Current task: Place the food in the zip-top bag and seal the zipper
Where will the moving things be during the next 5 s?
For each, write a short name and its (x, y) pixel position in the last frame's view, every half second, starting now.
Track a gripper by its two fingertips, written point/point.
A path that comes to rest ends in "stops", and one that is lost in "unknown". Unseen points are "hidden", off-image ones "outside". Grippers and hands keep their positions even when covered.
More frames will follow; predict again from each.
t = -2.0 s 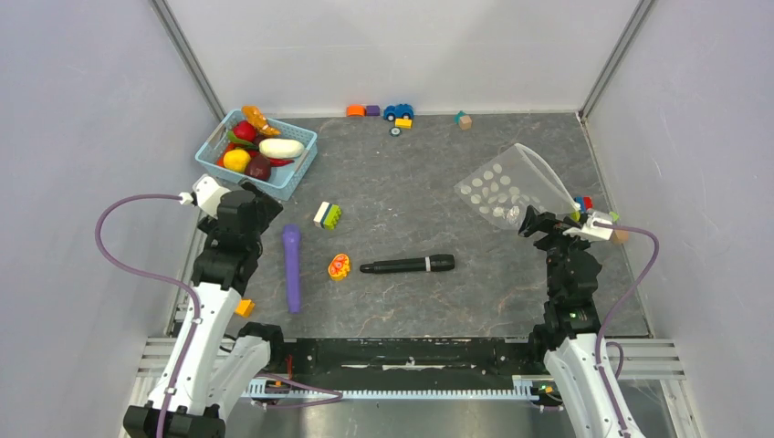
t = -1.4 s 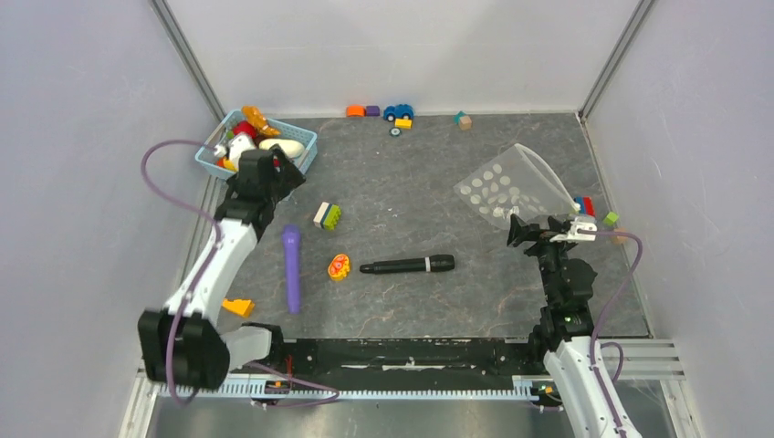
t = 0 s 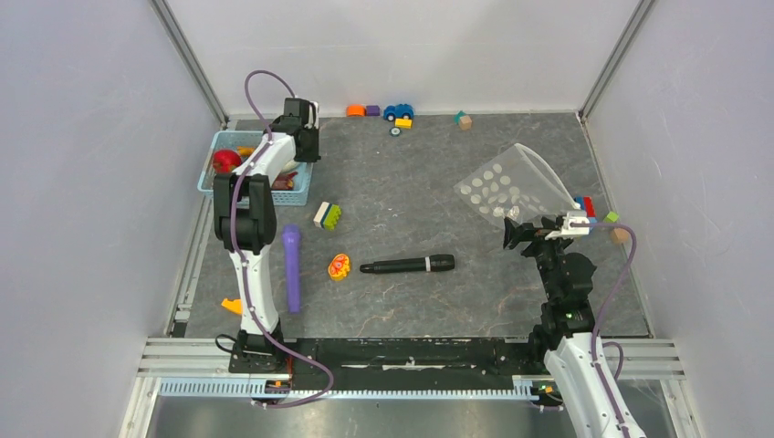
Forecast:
light blue basket: (255, 167) (307, 161) (353, 173) (358, 205) (367, 219) stops
clear dotted zip-top bag: (514, 188) (514, 188) (514, 188) (514, 188) (514, 188) (514, 188) (513, 187) (512, 185) (478, 169) (448, 180) (426, 207)
orange lumpy toy food: (254, 152) (309, 144) (364, 155) (373, 185) (381, 199) stops
red toy apple: (226, 161) (287, 143) (341, 150) (351, 179) (359, 191) stops
white toy radish with leaves: (276, 166) (319, 168) hidden (368, 220) (377, 225) stops
yellow toy lemon: hidden (279, 169) (325, 174) (330, 202) (334, 213) (334, 213) (334, 213) (334, 213) (334, 213) (334, 213) hidden
red toy chili pepper: (278, 178) (324, 180) (364, 199) hidden hidden hidden hidden hidden hidden (369, 237) (369, 237)
orange toy carrot: hidden (276, 161) (322, 163) (328, 190) (332, 198) (334, 197) (334, 197) (334, 197) (334, 197) (334, 197) hidden
black microphone: (409, 264) (409, 264) (409, 264) (410, 270) (412, 290) (413, 314) (412, 334) (410, 346) (412, 339) (412, 333) (412, 333)
green, blue and white brick stack: (328, 215) (333, 218) (334, 220) hidden (319, 237) hidden (319, 237) (319, 237) (319, 237) hidden hidden
robot's left gripper: (313, 161)/(316, 161) (362, 167)/(364, 167) (406, 193)/(408, 194) (408, 236)/(410, 238) (394, 242)/(417, 266) (379, 213)/(410, 232) (371, 216)/(402, 234) (374, 219)/(404, 237) (377, 218)/(407, 237) (331, 199)/(364, 196) (381, 212)/(406, 207)
robot's right gripper: (507, 217)/(540, 216) (507, 216)/(541, 215) (509, 215)/(543, 214) (508, 216)/(541, 215) (506, 219)/(537, 222) (507, 213)/(538, 221) (513, 207)/(521, 209) (513, 194)/(513, 194) (488, 181)/(488, 181) (461, 209)/(461, 209) (442, 242)/(442, 242)

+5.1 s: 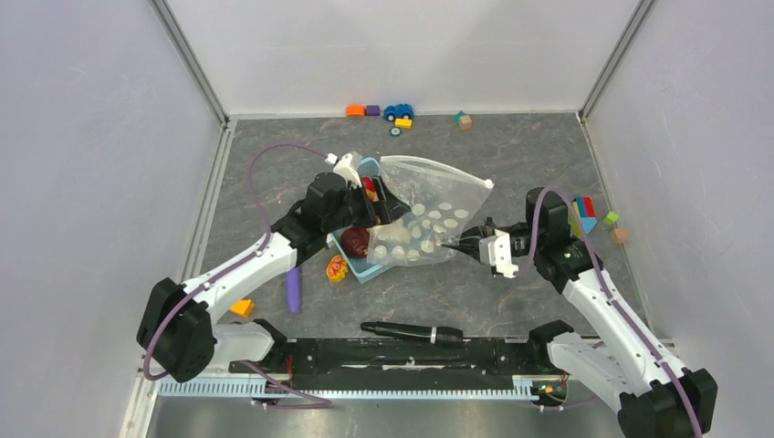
clear dotted zip-top bag: (423, 211) (421, 209) (419, 192) (411, 187) (409, 217) (411, 226) (409, 233) (408, 238) stops
robot's left gripper: (384, 212)/(408, 208) (403, 205)/(403, 205) (411, 185)/(411, 185) (398, 166)/(398, 166) (401, 201)/(401, 201) (400, 211)/(400, 211) (398, 217)/(398, 217) (399, 222)/(399, 222) stops
robot's right gripper: (441, 243)/(441, 243) (441, 246)/(441, 242) (451, 231)/(471, 196) (474, 222)/(506, 204) (465, 224)/(494, 202) (454, 241)/(477, 210) (466, 231)/(495, 201) (451, 243)/(473, 214) (461, 246)/(486, 214) (451, 248)/(470, 218) (445, 251)/(448, 243)

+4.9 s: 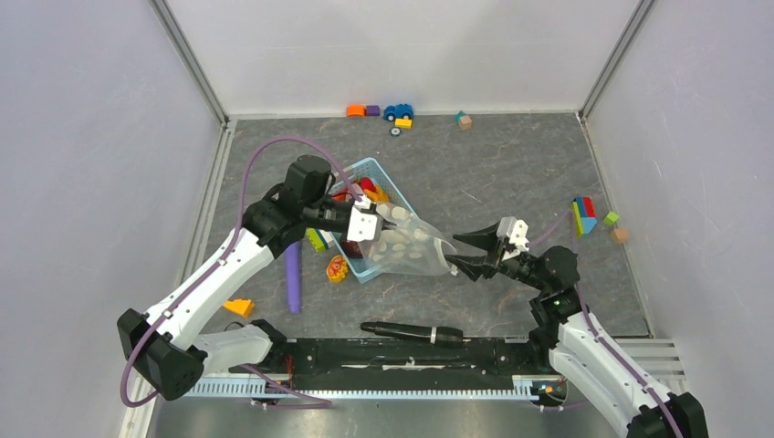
clear dotted zip-top bag: (406, 243) (418, 226) (475, 191) (517, 177) (500, 195) (489, 199) (481, 199) (488, 196) (488, 194) (477, 197) (480, 203)
robot's left gripper: (396, 228)/(396, 228) (405, 198)/(401, 240) (389, 158)/(408, 193) (385, 161)/(411, 177) (425, 213)/(453, 221) (426, 204)/(455, 207) (440, 195)/(440, 195) (447, 191)/(447, 191) (435, 199)/(464, 207) (383, 196)/(416, 200) (352, 197)/(380, 190)
robot's right gripper: (444, 254)/(452, 236) (450, 240)/(450, 240) (521, 187)/(521, 187) (505, 193)/(505, 193) (481, 217)/(481, 217) (472, 209)/(472, 209) (482, 201)/(482, 201) (526, 205)/(526, 205) (504, 194)/(504, 194) (496, 197)/(496, 197) (490, 200)/(490, 200)

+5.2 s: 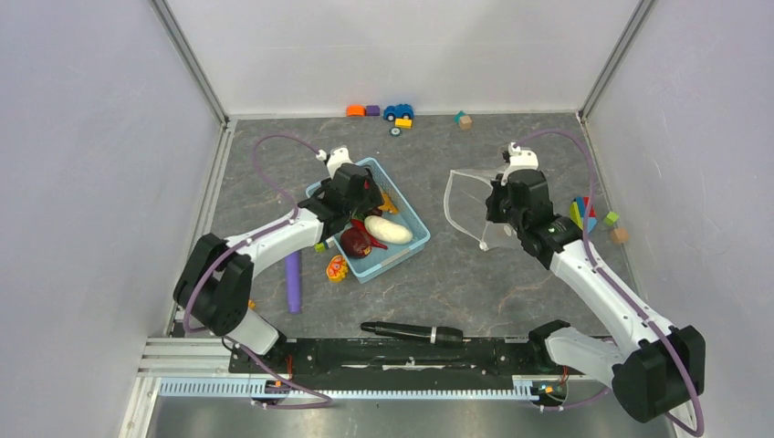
clear dotted zip-top bag: (483, 206) (481, 197) (477, 197) (475, 198) (469, 201) (461, 205) (454, 208) (456, 205) stops
orange lumpy toy food: (382, 201) (382, 201) (378, 199) (392, 203) (417, 213) (441, 223) (462, 231) (466, 228) stops
robot's left gripper: (354, 201)/(379, 192) (366, 198)/(376, 193) (365, 193)/(368, 192) (363, 201)/(367, 200) (416, 200)/(419, 200) (436, 190)/(442, 190) (423, 190)/(453, 193) (348, 197)/(380, 189) (340, 195)/(370, 188) (353, 190)/(377, 186) (350, 190)/(375, 185)
robot's right gripper: (489, 200)/(489, 200) (489, 197)/(489, 197) (484, 198)/(484, 198) (483, 199)/(483, 199) (474, 203)/(474, 203) (463, 197)/(463, 197) (459, 201)/(459, 201) (477, 201)/(477, 201) stops

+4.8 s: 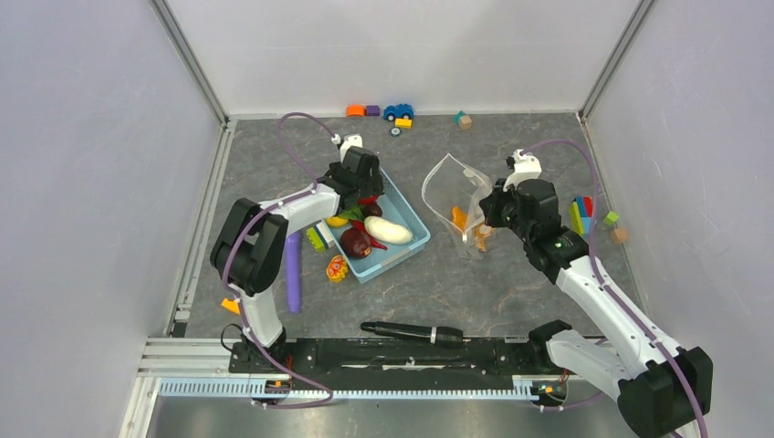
orange lumpy toy food: (469, 226) (469, 226) (477, 223) (485, 220) (489, 222) (490, 225) stops
red toy apple: (364, 192) (377, 185) (411, 188) (445, 192) (458, 203) (463, 218) (468, 227) stops
robot's left gripper: (352, 189)/(377, 185) (361, 184)/(386, 181) (423, 191)/(442, 201) (437, 188)/(460, 194) (435, 189)/(463, 196) (416, 186)/(445, 193) (374, 208)/(406, 205) (375, 230)/(404, 219) (374, 242)/(402, 230) (368, 231)/(396, 217) (366, 222)/(392, 209)
robot's right gripper: (482, 201)/(482, 201) (483, 201)/(483, 201) (479, 202)/(479, 202) (474, 198)/(474, 198) (465, 198)/(465, 198) (474, 199)/(474, 199) (483, 199)/(483, 199) (488, 199)/(488, 199) stops

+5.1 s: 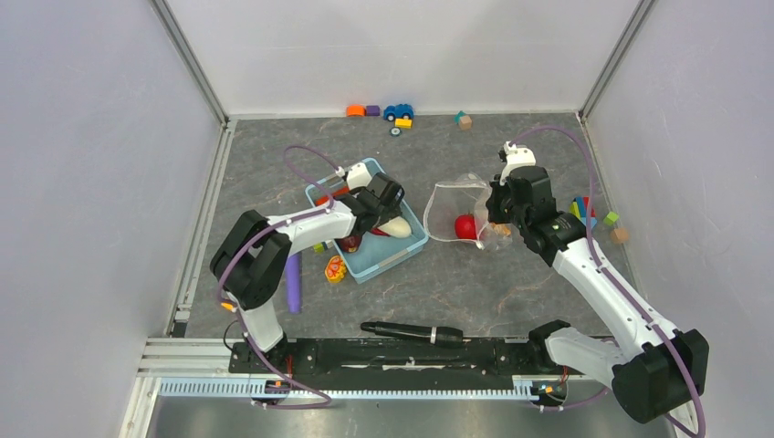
orange lumpy toy food: (492, 227) (492, 227) (492, 227) (492, 228) (489, 231) (487, 235) (484, 237) (482, 234) (480, 231) (476, 227) (484, 227)
red toy apple: (467, 226) (467, 226) (467, 226) (467, 228) (464, 231) (461, 234) (458, 236) (456, 235) stops
white toy radish with leaves: (383, 220) (383, 218) (381, 216) (375, 209) (405, 203) (436, 197) (454, 193) (445, 199) (440, 207) stops
red toy chili pepper: (371, 227) (370, 227) (370, 227) (369, 226) (365, 221) stops
robot's left gripper: (367, 221)/(391, 209) (372, 216)/(390, 207) (372, 215)/(389, 207) (363, 205)/(380, 197) (405, 188)/(421, 191) (434, 191)/(452, 199) (443, 192)/(463, 203) (433, 198)/(452, 209) (432, 212)/(449, 226) (430, 207)/(448, 219) (431, 204)/(450, 213)
robot's right gripper: (489, 202)/(489, 202) (489, 202)/(489, 202) (490, 202)/(490, 202) (484, 203)/(484, 203) (477, 204)/(477, 204) (474, 203)/(474, 203) (464, 208)/(464, 208) (462, 202)/(462, 202) (456, 199)/(456, 199) stops

